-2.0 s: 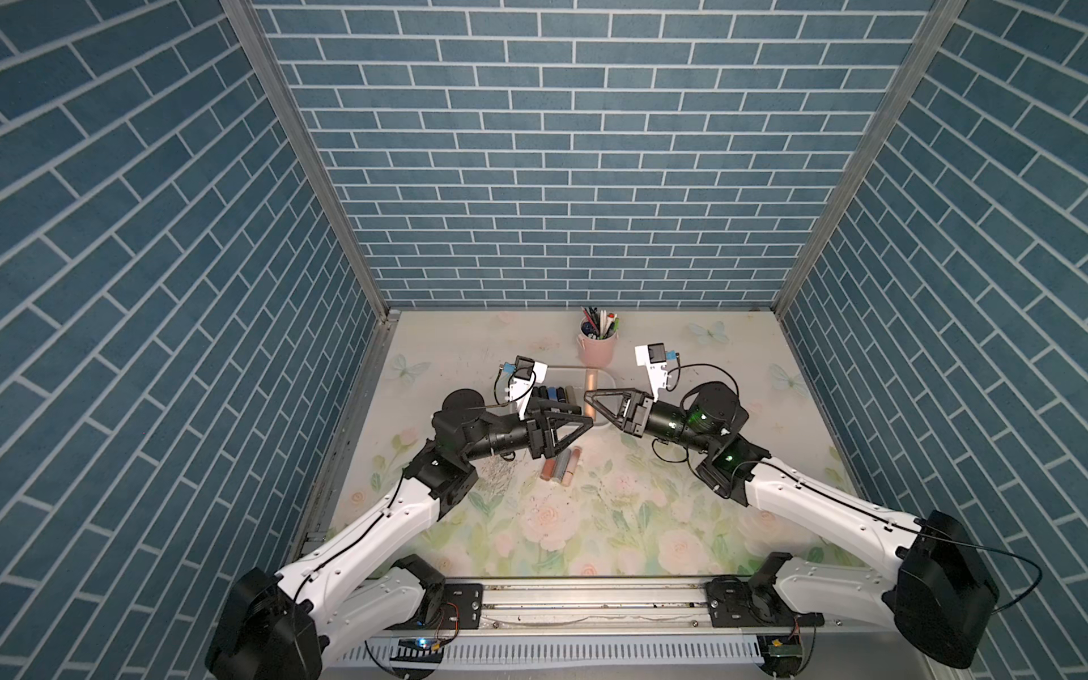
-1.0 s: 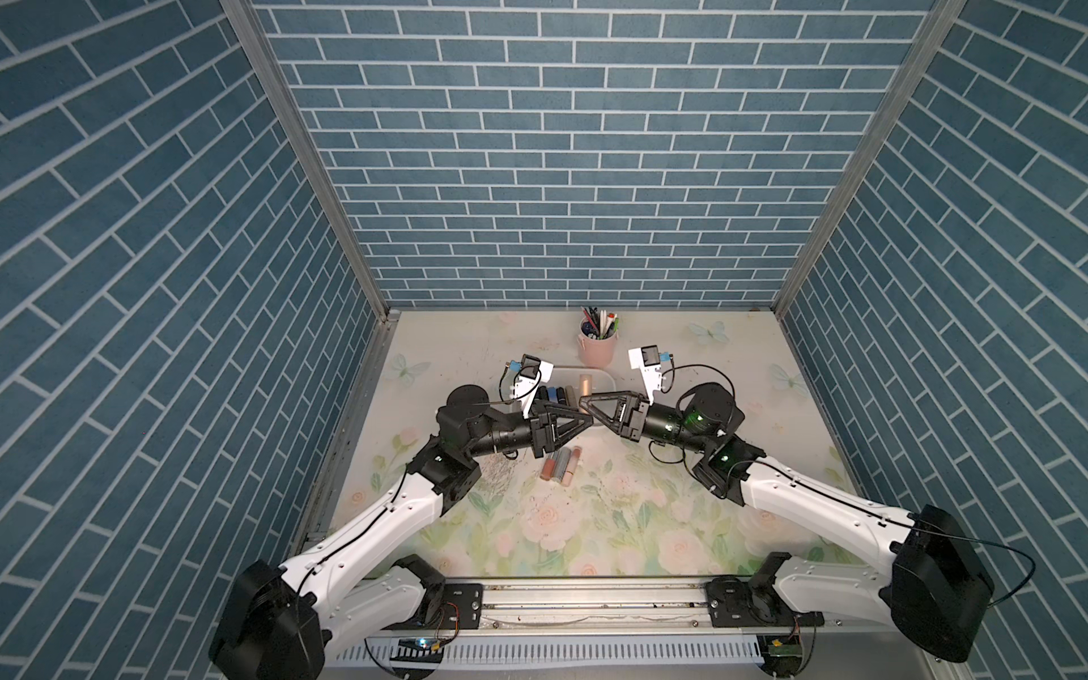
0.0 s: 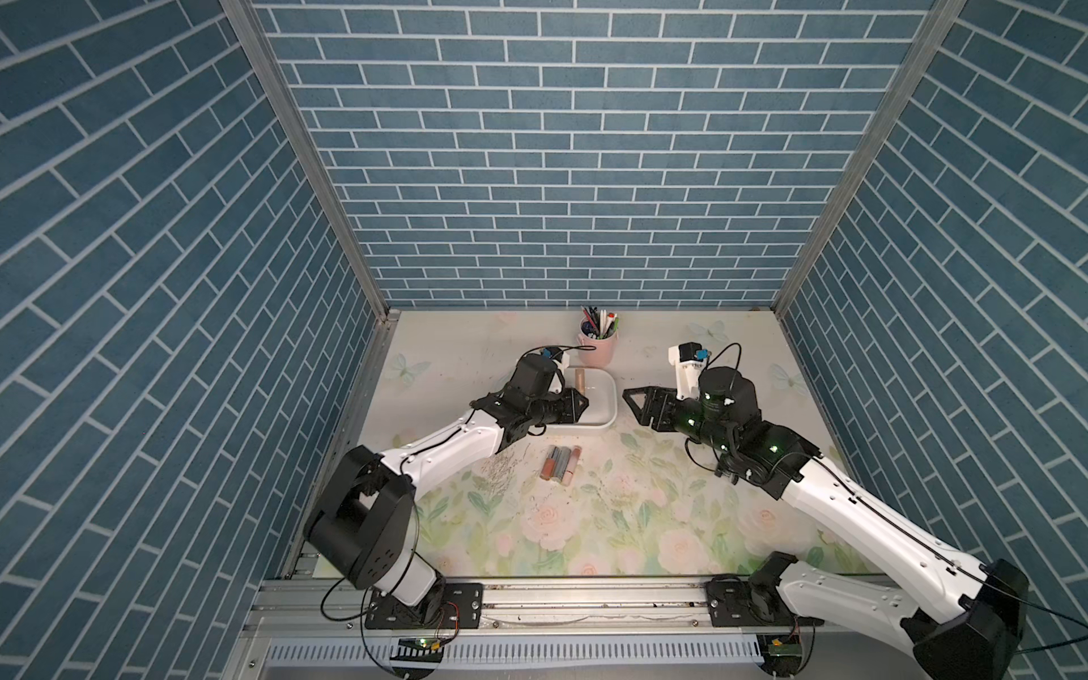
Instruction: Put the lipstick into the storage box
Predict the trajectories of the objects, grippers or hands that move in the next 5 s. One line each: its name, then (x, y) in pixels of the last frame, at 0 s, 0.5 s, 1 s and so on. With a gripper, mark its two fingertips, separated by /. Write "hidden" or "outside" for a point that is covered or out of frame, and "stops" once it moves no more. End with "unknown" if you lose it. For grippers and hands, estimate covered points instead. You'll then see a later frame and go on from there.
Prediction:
orange-brown lipstick: (580, 389) hidden hidden hidden (604, 408) (595, 408) stops
robot's left gripper: (580, 403)/(588, 403) (584, 404)/(592, 404) (582, 409)/(591, 409) (578, 407)/(586, 407) (575, 406)/(587, 405) (573, 376)/(589, 376) (526, 424)/(547, 426) (514, 431)/(535, 432) stops
robot's right gripper: (624, 394)/(648, 396) (627, 400)/(651, 401) (632, 403)/(657, 403) (632, 403)/(656, 404) (632, 403)/(657, 404) (617, 414)/(640, 414) (563, 467)/(588, 460) (564, 476)/(585, 470) (564, 475)/(583, 470) (564, 474)/(582, 469) (577, 473)/(596, 467)

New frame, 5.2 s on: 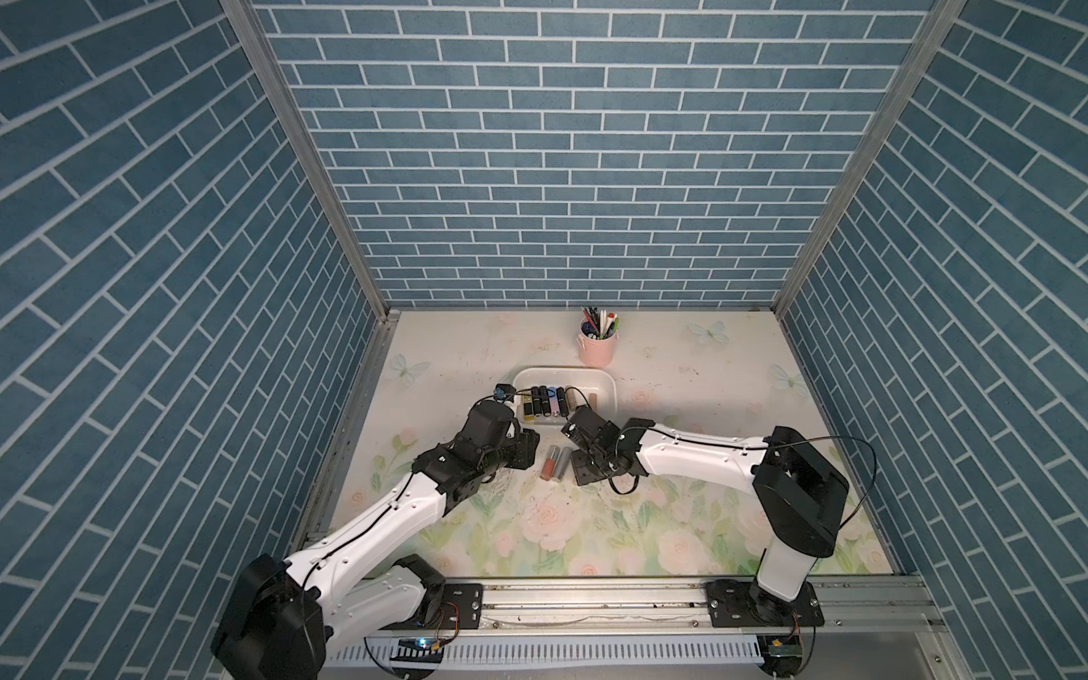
pink lipstick: hidden hidden hidden hidden (585, 459) (590, 423) (591, 398) (588, 396) (585, 393) stops
robot's left gripper: (516, 436)/(539, 438) (516, 435)/(539, 438) (516, 435)/(539, 438) (516, 435)/(539, 438) (518, 435)/(541, 438) (538, 408)/(564, 410) (572, 385)/(588, 389) (589, 384)/(599, 388) (591, 385)/(595, 386) (592, 385)/(596, 387) (589, 371)/(595, 372)
robot's right gripper: (576, 470)/(597, 464) (574, 470)/(596, 464) (582, 475)/(600, 470) (583, 476)/(600, 471) (590, 479)/(597, 477) (594, 423)/(600, 423) (586, 401)/(589, 399) (582, 405)/(586, 402) (582, 404)/(585, 402) (582, 405)/(590, 399) (617, 388)/(628, 383)

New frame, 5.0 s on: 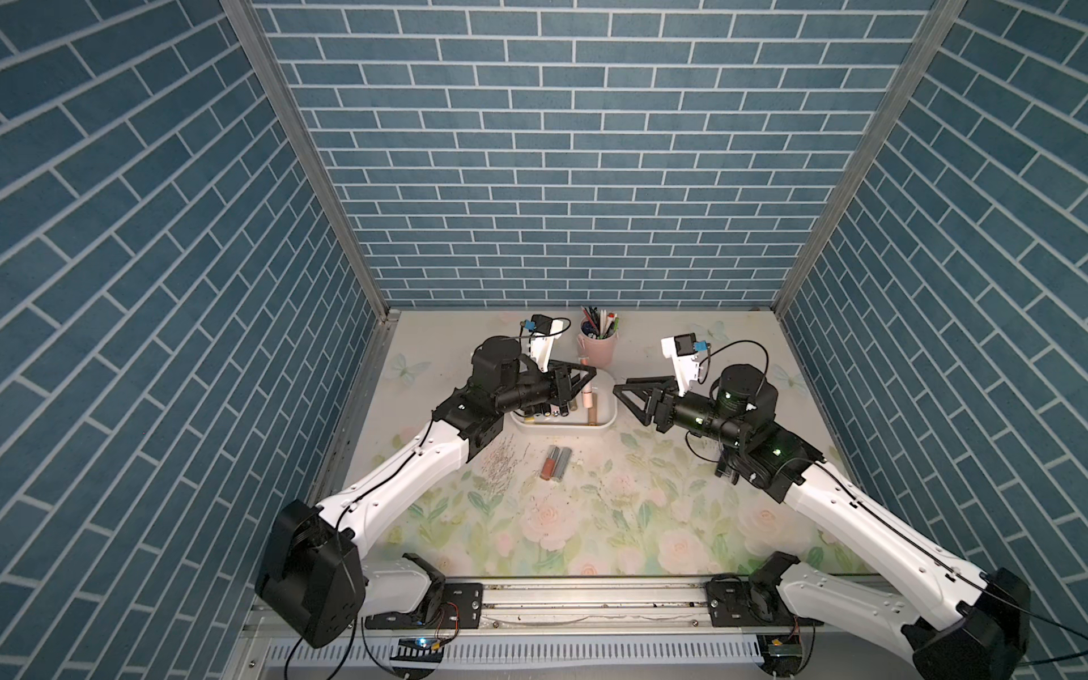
robot's left gripper: (589, 371)/(595, 372) (584, 372)/(591, 372) (586, 385)/(593, 385) (585, 392)/(591, 392) (581, 389)/(587, 389) (577, 389)/(588, 389) (576, 388)/(589, 387) (553, 388)/(571, 389) (497, 417)/(523, 417) (485, 423)/(517, 422) (484, 424)/(516, 424)
robot's right gripper: (617, 388)/(628, 383) (642, 396)/(659, 398) (640, 399)/(657, 402) (640, 399)/(657, 401) (640, 399)/(657, 402) (640, 399)/(657, 402) (638, 400)/(654, 402) (585, 429)/(603, 426) (550, 469)/(572, 461) stops

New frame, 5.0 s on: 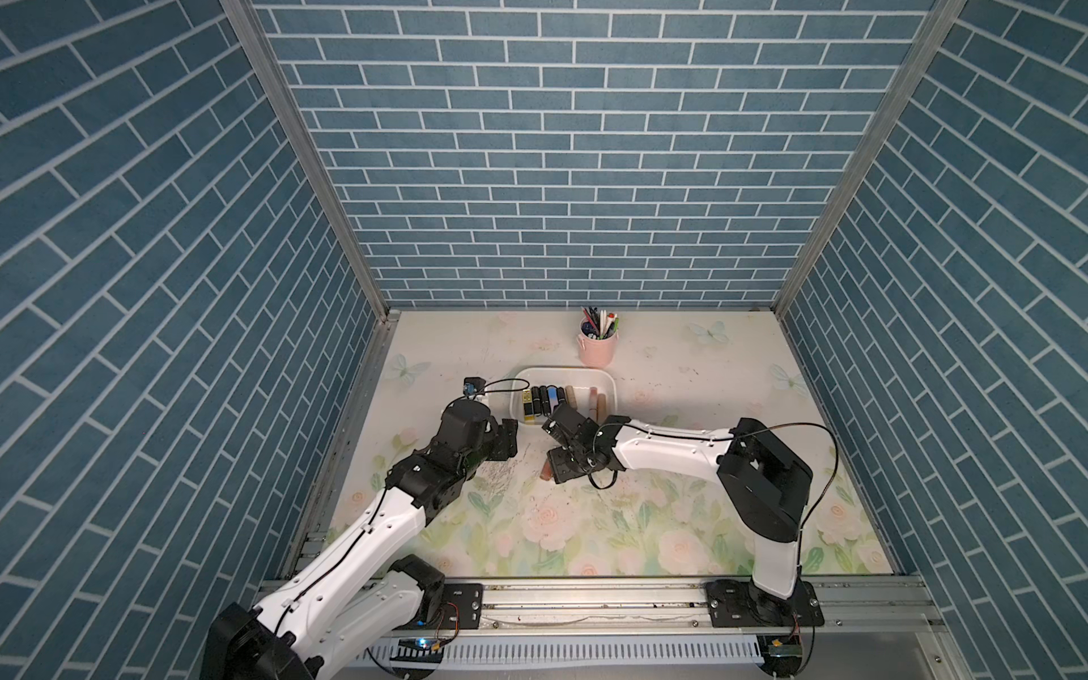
silver lipstick: hidden hidden hidden hidden hidden (574, 451) (602, 413) (605, 390) (587, 395) stops
robot's left gripper: (484, 424)/(516, 424) (484, 424)/(517, 424) (486, 429)/(518, 430) (487, 430)/(519, 431) (488, 430)/(519, 430) (498, 427)/(532, 426) (534, 406)/(561, 407) (562, 385)/(577, 391) (579, 379)/(591, 388) (585, 382)/(591, 389) (588, 386)/(591, 388)
robot's right gripper: (553, 469)/(577, 461) (554, 470)/(578, 462) (557, 471)/(578, 464) (560, 472)/(577, 466) (566, 470)/(575, 467) (575, 463)/(585, 460) (602, 417)/(609, 417) (602, 397)/(605, 395) (583, 409)/(584, 407) stops

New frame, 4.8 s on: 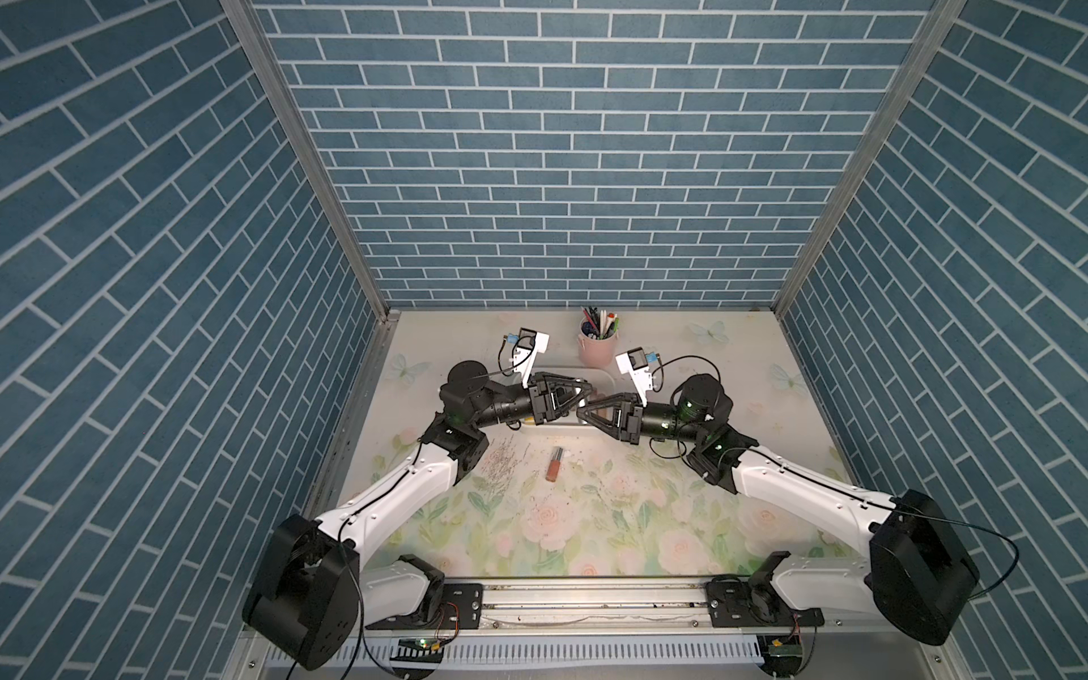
robot's left gripper: (587, 385)/(591, 389) (588, 386)/(591, 388) (591, 389)/(594, 391) (590, 384)/(594, 386) (572, 371)/(580, 372) (577, 365)/(586, 366) (582, 377)/(591, 378) (585, 376)/(594, 376) (580, 380)/(589, 380) stops
robot's right gripper: (578, 411)/(579, 409) (578, 411)/(579, 408) (577, 411)/(580, 403) (593, 405)/(596, 396) (606, 407)/(617, 403) (618, 421)/(638, 420) (624, 429)/(646, 427) stops

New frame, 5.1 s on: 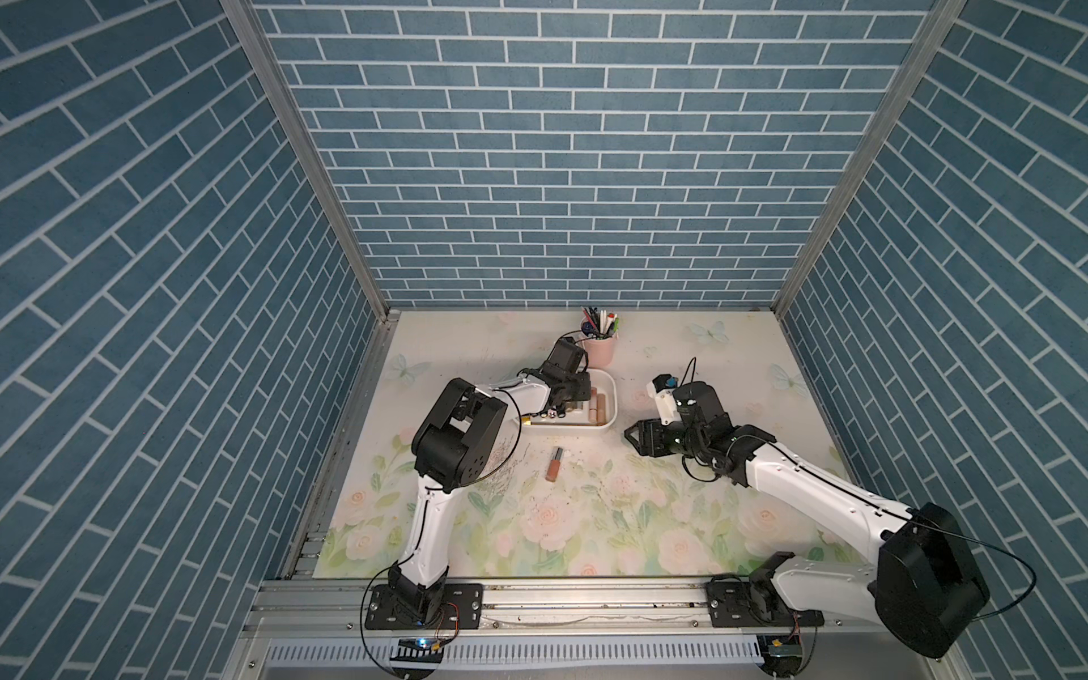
red lipstick with silver cap: (554, 464) (554, 464) (554, 464) (554, 464) (554, 464) (554, 464) hidden hidden hidden (558, 436) (563, 401)
robot's left gripper: (576, 386)/(586, 385) (573, 387)/(588, 386) (569, 381)/(589, 380) (567, 362)/(589, 362) (541, 412)/(564, 418) (539, 452)/(560, 459) (542, 469)/(559, 476) (546, 469)/(560, 474) (549, 469)/(558, 473) (554, 439)/(563, 441) (563, 404)/(571, 405)
robot's right gripper: (626, 433)/(648, 430) (626, 433)/(648, 430) (626, 434)/(648, 431) (624, 433)/(645, 431) (616, 427)/(637, 425) (605, 433)/(624, 430) (606, 436)/(625, 433) (607, 437)/(627, 434) (607, 437)/(627, 434) (606, 427)/(625, 425) (610, 393)/(626, 391)

